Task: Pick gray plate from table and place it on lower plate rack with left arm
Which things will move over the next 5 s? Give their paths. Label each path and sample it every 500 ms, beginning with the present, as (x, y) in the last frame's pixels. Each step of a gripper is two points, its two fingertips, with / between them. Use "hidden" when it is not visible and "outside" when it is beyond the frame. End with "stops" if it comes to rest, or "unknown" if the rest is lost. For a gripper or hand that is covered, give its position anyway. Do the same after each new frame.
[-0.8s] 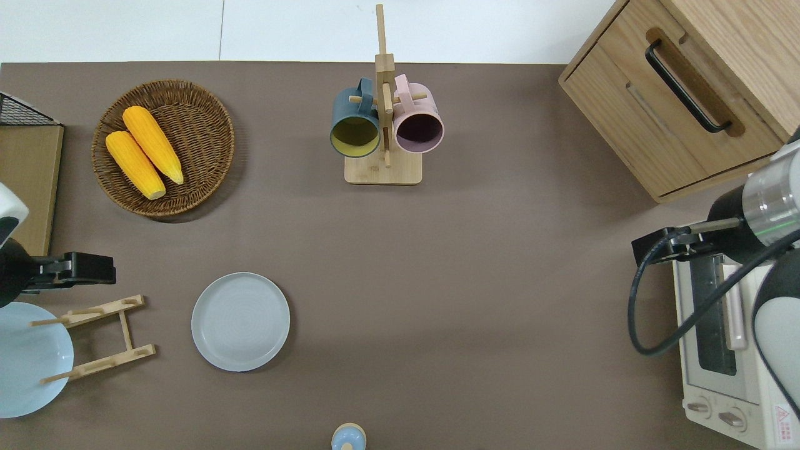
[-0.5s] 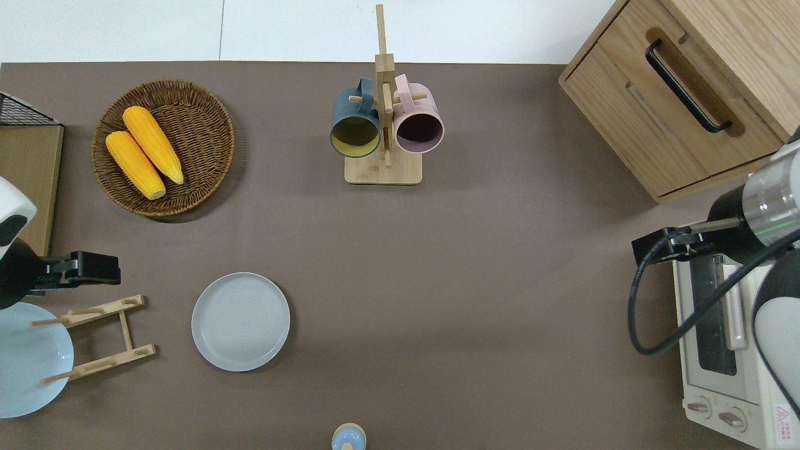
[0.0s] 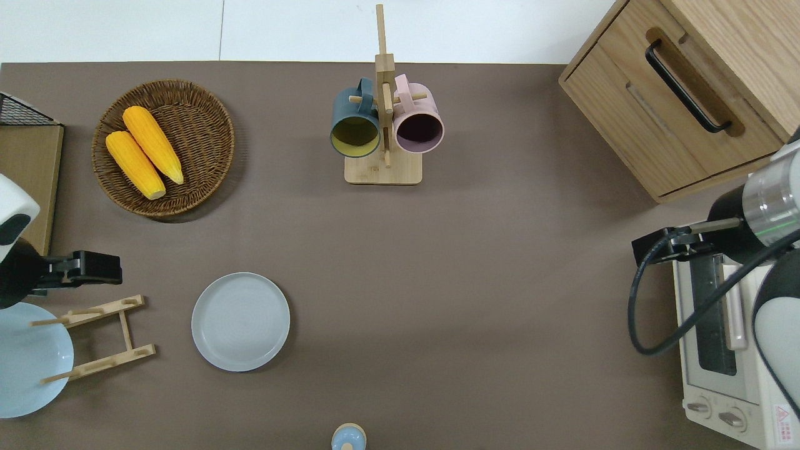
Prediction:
gray plate: (240, 321) (240, 321) (240, 321) (240, 321) (240, 321) (240, 321) (241, 319) (241, 315) (229, 300) (190, 299) (133, 310)
left gripper: (119, 265)/(121, 275) (136, 272)/(138, 283) (177, 283)/(176, 294) (202, 292)/(199, 304) (216, 298)/(212, 311) (221, 301)/(216, 313) (218, 300)/(214, 309) (214, 296)/(211, 304) (198, 283)/(194, 291) (159, 277)/(155, 286) (100, 287)/(96, 295)

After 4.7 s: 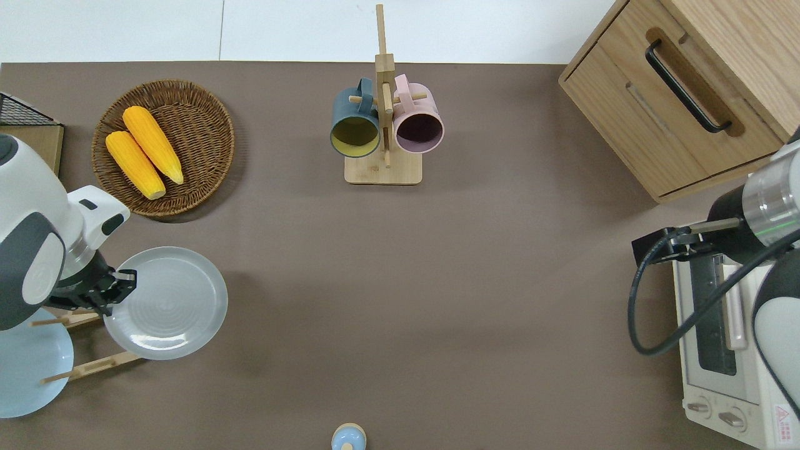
gray plate: (165, 302) (105, 316) (45, 329) (60, 328) (79, 335) (90, 336) stops
left gripper: (135, 278)/(131, 286) (69, 295)/(66, 303) (2, 312)/(0, 320) (10, 323)/(7, 329) (33, 334)/(27, 338) (72, 321)/(67, 327) (138, 279)/(137, 291) (167, 253)/(164, 270) (152, 246)/(143, 266) (100, 252)/(102, 268) (74, 255)/(83, 269)

